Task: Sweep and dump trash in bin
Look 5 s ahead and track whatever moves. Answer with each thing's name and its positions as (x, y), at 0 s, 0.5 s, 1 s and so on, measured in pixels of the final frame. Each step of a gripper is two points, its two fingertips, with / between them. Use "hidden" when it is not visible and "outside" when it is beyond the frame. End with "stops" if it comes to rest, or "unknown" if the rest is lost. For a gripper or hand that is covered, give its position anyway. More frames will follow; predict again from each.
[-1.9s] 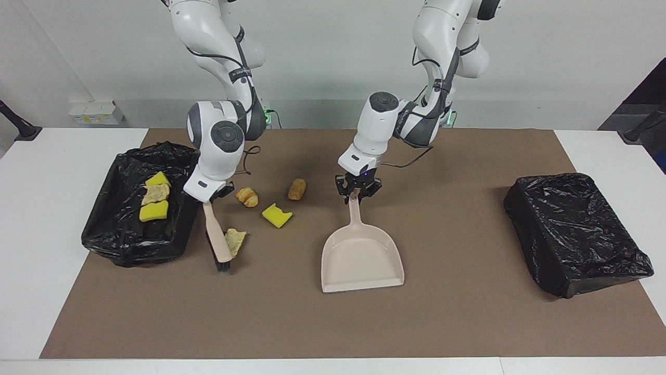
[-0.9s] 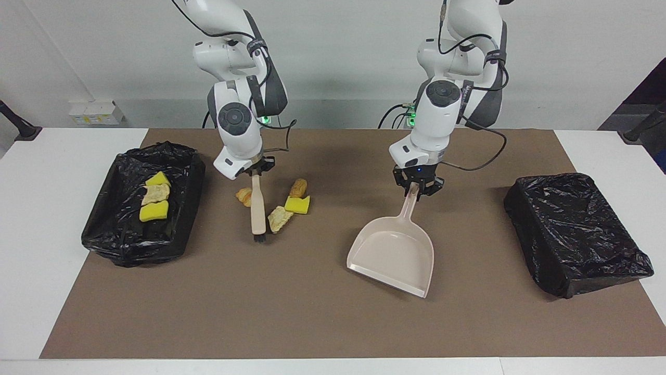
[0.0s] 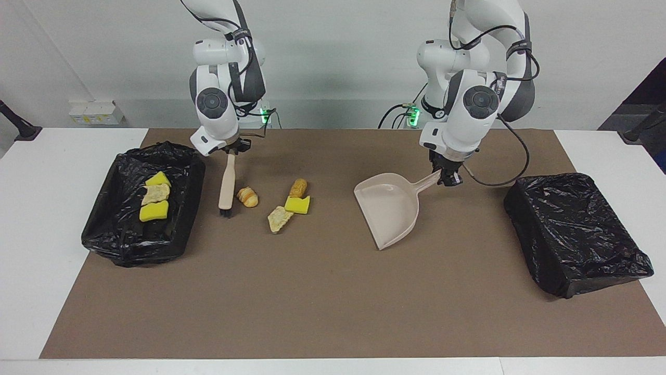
beige hand brush: (227, 183) (262, 179) (284, 176) (316, 174) (342, 170) (307, 169) (247, 188) (243, 205) (295, 202) (337, 190) (359, 180)
beige dustpan: (390, 206) (376, 200) (371, 202) stops
yellow sponge piece: (298, 205) (298, 205) (307, 208) (329, 216) (335, 218) (335, 219) (335, 219) (335, 219) (342, 218) (359, 218) (372, 219)
brown oval nugget: (298, 189) (298, 189) (308, 186) (336, 186) (366, 187) (374, 187) stops
small striped croissant: (247, 197) (273, 198) (294, 196) (325, 198) (354, 201) (362, 203) (362, 203) (362, 203) (363, 203) (367, 201) (372, 200)
pale bread chunk: (279, 219) (279, 219) (279, 219) (279, 219) (279, 219) (279, 219) (279, 219) (287, 218) (312, 213) (348, 202) (360, 200)
robot's left gripper: (435, 175)/(440, 183) (424, 174)/(427, 183) (419, 179)/(422, 187) (418, 179)/(422, 188) (419, 181)/(422, 189) stops
robot's right gripper: (230, 152)/(237, 153) (266, 149)/(273, 149) (289, 147)/(296, 148) (319, 149)/(326, 149) (350, 144)/(357, 144) (302, 132)/(310, 131) (228, 157)/(236, 157) (236, 178)/(243, 177) (291, 174)/(298, 173) (336, 164)/(343, 163) (355, 152)/(362, 150)

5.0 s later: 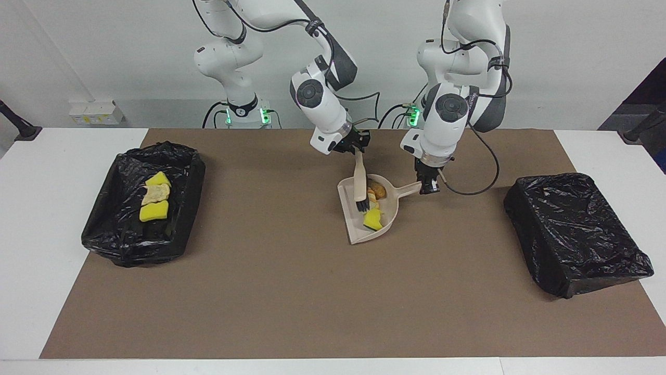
beige hand brush: (360, 180) (339, 167) (297, 176) (289, 184) (316, 181) (343, 173) (354, 165) (340, 149) (331, 148) (342, 159) (340, 158)
beige dustpan: (370, 205) (372, 206) (374, 206) (373, 205) (370, 206) (371, 207) (373, 208) (382, 209) (401, 205) (447, 193) (496, 194)
yellow sponge piece: (373, 219) (368, 221) (368, 220) (366, 220) (364, 220) (365, 221) (367, 223) (378, 224) (398, 222) (447, 210) (499, 213)
brown oval nugget: (375, 191) (374, 191) (376, 190) (376, 190) (374, 190) (374, 190) (377, 192) (385, 193) (402, 189) (445, 175) (493, 175)
small striped croissant: (373, 200) (367, 202) (367, 201) (366, 201) (364, 201) (365, 203) (369, 206) (379, 206) (398, 203) (442, 190) (491, 191)
pale bread chunk: (362, 200) (327, 198) (315, 197) (316, 196) (327, 193) (346, 190) (352, 195) (362, 194) (379, 190) (423, 175) (470, 177)
robot's left gripper: (419, 185)/(423, 193) (422, 190)/(425, 198) (425, 192)/(428, 201) (423, 192)/(426, 201) (420, 193)/(423, 201) (420, 193)/(423, 201) (421, 195)/(423, 203) (433, 197)/(436, 206) (451, 193)/(455, 202) (496, 180)/(501, 190) (550, 177)/(555, 188)
robot's right gripper: (355, 153)/(362, 151) (327, 139)/(334, 137) (282, 150)/(290, 149) (278, 154)/(286, 153) (312, 154)/(318, 153) (345, 146)/(352, 144) (358, 140)/(365, 138) (332, 117)/(339, 116) (325, 118)/(332, 118) (338, 133)/(344, 132) (335, 132)/(342, 131)

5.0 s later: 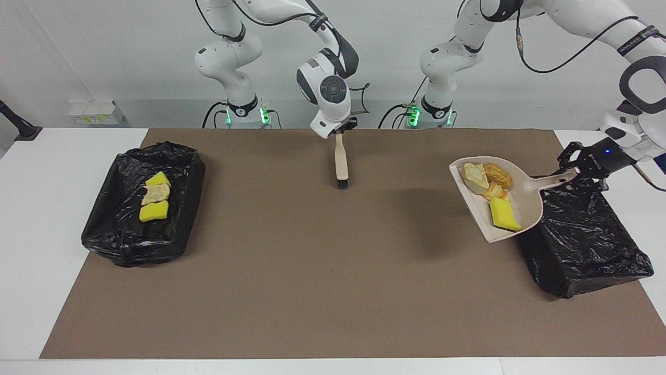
beige dustpan: (501, 195) (541, 199) (582, 199) (614, 204) (628, 207) (637, 199) (646, 194) (606, 197) (539, 203) (478, 208) (440, 229)
yellow sponge piece: (504, 214) (545, 217) (579, 215) (590, 222) (584, 238) stops
brown oval nugget: (497, 175) (536, 178) (576, 179) (596, 186) (583, 199) stops
small striped croissant: (495, 192) (535, 194) (574, 195) (592, 203) (581, 216) stops
pale bread chunk: (475, 177) (513, 182) (548, 183) (566, 193) (559, 207) stops
robot's left gripper: (553, 177)/(559, 188) (595, 175)/(602, 184) (640, 166)/(648, 176) outside outside outside outside outside (611, 166)/(619, 176) (539, 189)/(543, 199) (485, 198)/(491, 207)
robot's right gripper: (335, 132)/(341, 131) (335, 136)/(341, 135) (336, 140)/(343, 140) (328, 146)/(350, 144) (293, 171)/(322, 168) (229, 195)/(263, 192) (173, 173)/(211, 173) (152, 130)/(192, 133) (150, 130)/(189, 132) (152, 130)/(190, 132) (156, 130)/(194, 132)

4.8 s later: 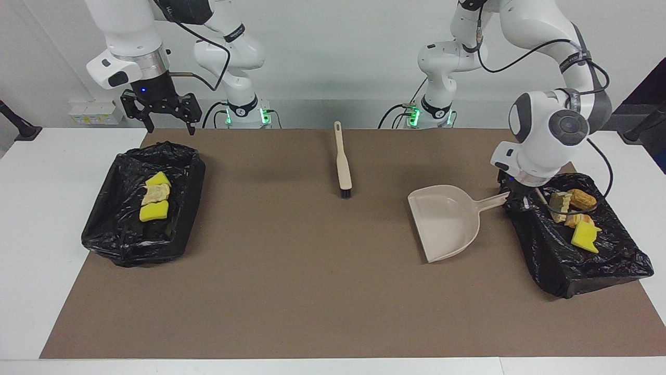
beige dustpan: (447, 219) (425, 249) (410, 256) (372, 255) (360, 251) stops
robot's left gripper: (503, 196)/(508, 205) (459, 200)/(468, 206) (418, 199)/(428, 202) (371, 201)/(381, 204) (350, 197)/(359, 198) (349, 193)/(375, 193) (391, 195)/(421, 194) (431, 199)/(461, 199) (467, 200)/(498, 198) (496, 183)/(529, 182) (507, 157)/(543, 157)
robot's right gripper: (153, 131)/(192, 133) (171, 126)/(208, 128) (160, 127)/(197, 129) stops

